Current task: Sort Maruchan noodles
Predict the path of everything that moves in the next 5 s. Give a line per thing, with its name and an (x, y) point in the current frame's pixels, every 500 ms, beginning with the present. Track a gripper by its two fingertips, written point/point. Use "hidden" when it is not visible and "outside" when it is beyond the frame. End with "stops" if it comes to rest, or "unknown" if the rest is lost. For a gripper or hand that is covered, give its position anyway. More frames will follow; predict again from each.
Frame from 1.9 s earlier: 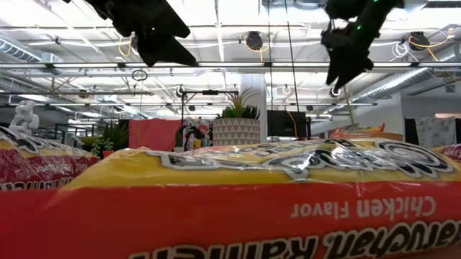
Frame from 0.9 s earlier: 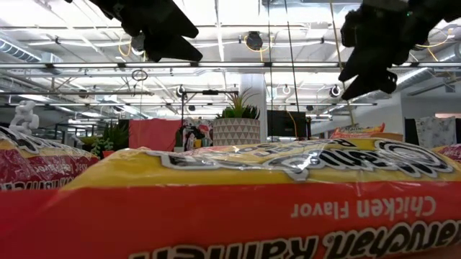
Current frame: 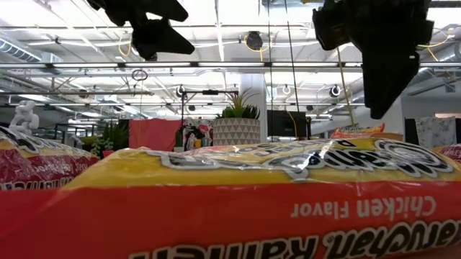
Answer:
dark red roast beef ramen packet: (454, 158) (454, 158) (454, 158) (454, 158) (421, 158) (334, 138) (272, 110) (261, 96) (261, 91) (246, 87) (230, 83)
robot's left gripper: (194, 51)/(187, 22) (177, 35)/outside (168, 27)/outside (164, 25)/outside (169, 30)/outside (176, 36)/(177, 0) (209, 40)/(222, 11) (227, 42)/(244, 21) (232, 58)/(251, 43) (237, 71)/(257, 52) (229, 87)/(251, 68)
robot's right gripper: (368, 101)/(375, 112) (402, 131)/(412, 135) (416, 156)/(429, 155) (424, 155)/(429, 156) (373, 144)/(374, 144) (295, 118)/(295, 118) (271, 56)/(271, 56) (264, 44)/(264, 44) (261, 37)/(261, 37) (257, 34)/(257, 34) (240, 22)/(240, 22)

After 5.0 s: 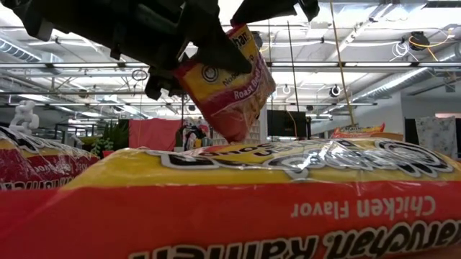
dark red roast beef ramen packet: (229, 83) (224, 77) (204, 54) (176, 36) hidden hidden hidden hidden hidden hidden hidden
robot's left gripper: (229, 86)/(250, 68) (237, 78)/(246, 71) (221, 49)/(228, 41) (168, 8)/outside outside outside outside outside outside outside outside
robot's right gripper: (240, 22)/(240, 22) (240, 23)/(240, 23) outside outside outside outside outside outside outside outside outside

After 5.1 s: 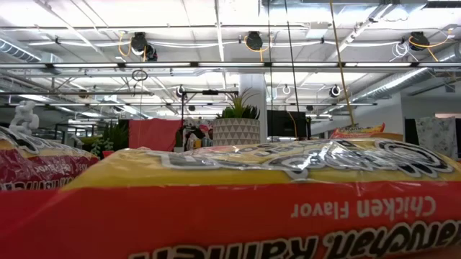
robot's left gripper: outside outside outside outside outside (61, 85)/(58, 86) (166, 31)/(164, 31) outside outside stops
robot's right gripper: outside outside outside outside outside outside outside (293, 11)/(271, 47) (329, 117)/(303, 124) (336, 154)/(294, 152) (339, 157)/(296, 156)

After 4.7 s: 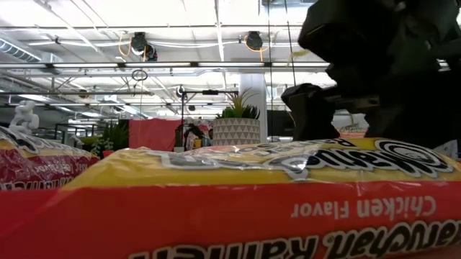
orange chicken ramen packet: (252, 207) (246, 206) (242, 189) (238, 168) (242, 108) (250, 36) (257, 24) (266, 23) (277, 20) (285, 25) (289, 21)
robot's left gripper: outside outside outside outside outside outside outside outside (239, 24)/outside (261, 36)/outside (264, 21)/outside
robot's right gripper: (340, 164)/(292, 159) (324, 149)/(287, 148) (306, 190)/(281, 185) (285, 171)/(283, 171) (263, 63)/(263, 63) outside outside outside outside stops

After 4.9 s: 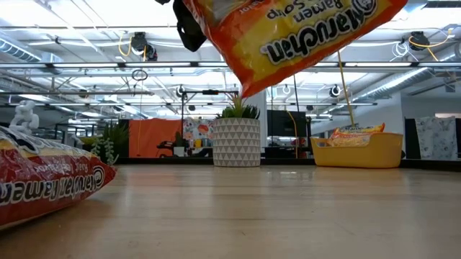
orange chicken ramen packet: (290, 23) (288, 12) (289, 4) (290, 2) (291, 5) (292, 9) (295, 16) (295, 3) (306, 23) (311, 54) (312, 65)
robot's left gripper: (264, 22)/outside (266, 18)/outside outside outside outside (281, 1)/outside (276, 14)/outside (275, 14)/outside (230, 20)/(242, 5) (227, 46)/(241, 37) (226, 53)/(240, 46)
robot's right gripper: outside outside outside outside outside outside/(296, 16) outside/(298, 7) outside (309, 3)/(308, 10) (317, 50)/(319, 50) (311, 60)/(316, 60)

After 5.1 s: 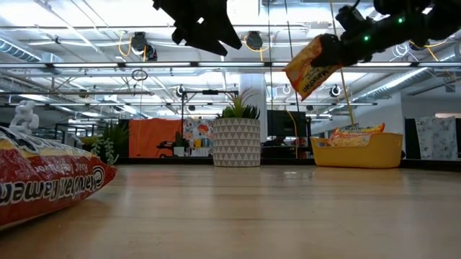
orange chicken ramen packet: (313, 67) (325, 84) (331, 95) (333, 101) (335, 108) (334, 113) (334, 119) (336, 123) (338, 126) (340, 128) (343, 130)
robot's right gripper: (314, 61)/(320, 62) (327, 77)/(333, 78) (336, 90)/(343, 90) (339, 93)/(345, 94) (338, 100)/(344, 100) (335, 104)/(341, 104) (337, 110)/(343, 111) (336, 114)/(345, 115) (339, 118)/(348, 119) (341, 108)/(352, 109) (341, 89)/(352, 91)

